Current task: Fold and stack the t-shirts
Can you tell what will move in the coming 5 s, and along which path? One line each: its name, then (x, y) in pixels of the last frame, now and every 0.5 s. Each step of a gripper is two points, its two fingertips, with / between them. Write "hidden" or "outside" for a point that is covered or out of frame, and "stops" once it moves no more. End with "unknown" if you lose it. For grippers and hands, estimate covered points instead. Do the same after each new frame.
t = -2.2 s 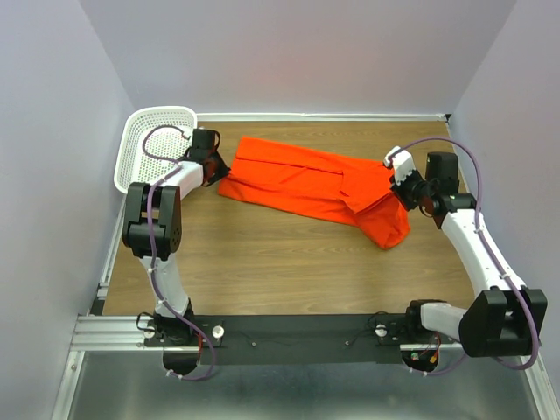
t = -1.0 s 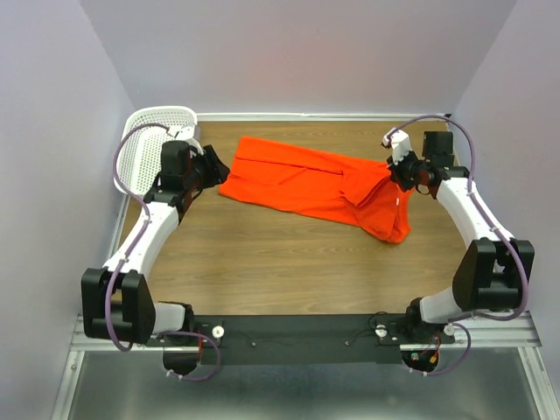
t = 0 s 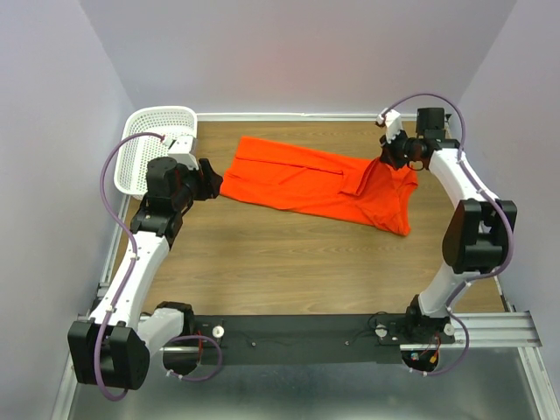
robot's right gripper: (380, 159)/(380, 159) (366, 164)/(366, 164) (357, 162)/(357, 162) (355, 158)/(355, 158) (351, 159)/(351, 159) (351, 159)/(351, 159) (353, 164)/(364, 155) (351, 196)/(356, 185) (348, 203)/(351, 194) (350, 196)/(351, 193) (341, 191)/(342, 185)

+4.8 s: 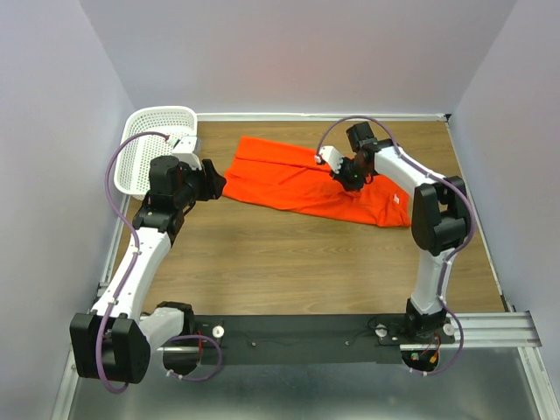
robot's left gripper: (211, 178)/(225, 179) (212, 178)/(226, 179) (212, 178)/(226, 179) (212, 178)/(226, 179) (212, 178)/(226, 179) (213, 179)/(227, 180) (213, 179)/(227, 180) (213, 179)/(227, 180) (213, 179)/(227, 180) (214, 179)/(227, 180) (237, 205)/(248, 204)
robot's right gripper: (345, 190)/(345, 190) (346, 198)/(348, 190) (350, 195)/(351, 192) (339, 187)/(339, 186) (324, 185)/(324, 175) (344, 192)/(344, 183) (351, 197)/(350, 189) (348, 186)/(348, 186) (328, 181)/(328, 181) (321, 167)/(325, 157) (409, 187)/(427, 190)

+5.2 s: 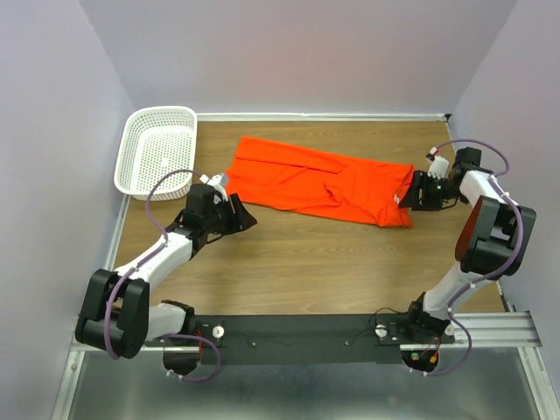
robot's left gripper: (245, 222)/(256, 220) (241, 212)/(251, 207) (236, 198)/(243, 193) (237, 197)/(243, 192) (234, 196)/(239, 193) (234, 194)/(238, 191) (234, 193)/(237, 191) (234, 193)/(237, 191) (234, 193)/(237, 191) (232, 181)/(246, 174) (238, 141)/(253, 139)
robot's right gripper: (399, 206)/(412, 209) (399, 221)/(410, 221) (402, 226)/(412, 226) (401, 226)/(411, 227) (402, 226)/(412, 225) (403, 225)/(410, 225) (404, 219)/(411, 219) (409, 222)/(409, 222) (417, 224)/(419, 224) (416, 214)/(424, 212) (402, 214)/(406, 213)

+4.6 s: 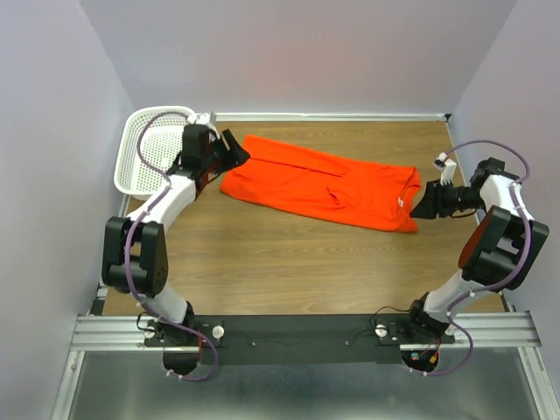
orange t-shirt: (319, 185) (319, 185) (319, 185) (319, 185) (318, 187) (316, 191) (313, 193) (310, 192) (309, 192) (310, 200) (309, 211)
robot's left gripper: (234, 160)/(249, 155) (237, 143)/(251, 140) (234, 142)/(246, 140) (238, 152)/(242, 151) (237, 155)/(237, 155) (230, 177)/(230, 177) (222, 176)/(222, 176) (214, 169)/(222, 167) (169, 152)/(192, 148) (154, 164)/(181, 159) (192, 154)/(216, 156)
robot's right gripper: (410, 214)/(417, 212) (403, 213)/(409, 212) (403, 212)/(412, 210) (403, 212)/(411, 210) (391, 215)/(398, 211) (358, 204)/(365, 196) (361, 189)/(371, 183) (330, 229)/(332, 216) (284, 236)/(283, 223) (279, 223)/(279, 221) (290, 256)/(290, 256)

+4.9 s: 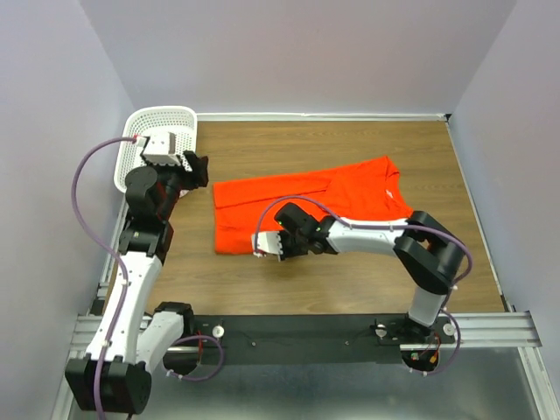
orange t-shirt: (311, 207) (301, 239) (301, 239) (301, 239) (301, 238) (282, 210) (275, 203) (274, 203) (274, 203) (281, 210) (290, 218)
robot's left gripper: (182, 155)/(207, 157) (275, 143)/(291, 151) (318, 175)/(329, 183) (324, 181)/(332, 187) (331, 187)/(331, 187) (286, 152)/(286, 152) (259, 150)/(270, 148) (189, 152)/(212, 149) (189, 188)/(211, 183) (192, 190)/(214, 187) (225, 204)/(243, 202)
robot's right gripper: (287, 247)/(287, 247) (306, 280)/(299, 252) (378, 205)/(400, 187) (373, 208)/(395, 190) (373, 208)/(395, 190) (373, 208)/(395, 190) (357, 236)/(367, 210) (288, 304)/(272, 279) (269, 287)/(263, 274) (272, 285)/(272, 285) (331, 304)/(330, 303)

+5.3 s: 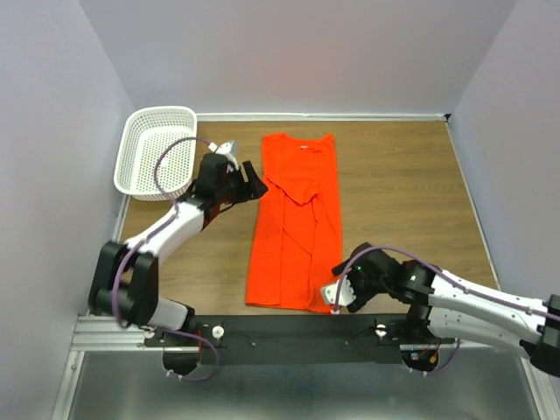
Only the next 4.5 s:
orange t-shirt: (297, 224) (297, 224) (295, 221) (290, 213) (287, 208) stops
robot's left gripper: (249, 191)/(266, 187) (256, 155)/(270, 151) (267, 151)/(267, 150) (255, 137)/(258, 136) (220, 128)/(238, 124) (233, 240)/(248, 234) (237, 276)/(253, 268) (237, 286)/(252, 279) (244, 282)/(248, 280) (247, 279)/(248, 278)
robot's right gripper: (351, 288)/(341, 266) (380, 189)/(395, 181) (364, 195)/(378, 186) (362, 199)/(377, 188) (336, 268)/(332, 245) (332, 299)/(318, 277) (326, 287)/(315, 264) (326, 286)/(315, 264) (326, 289)/(315, 268) (327, 296)/(316, 279)

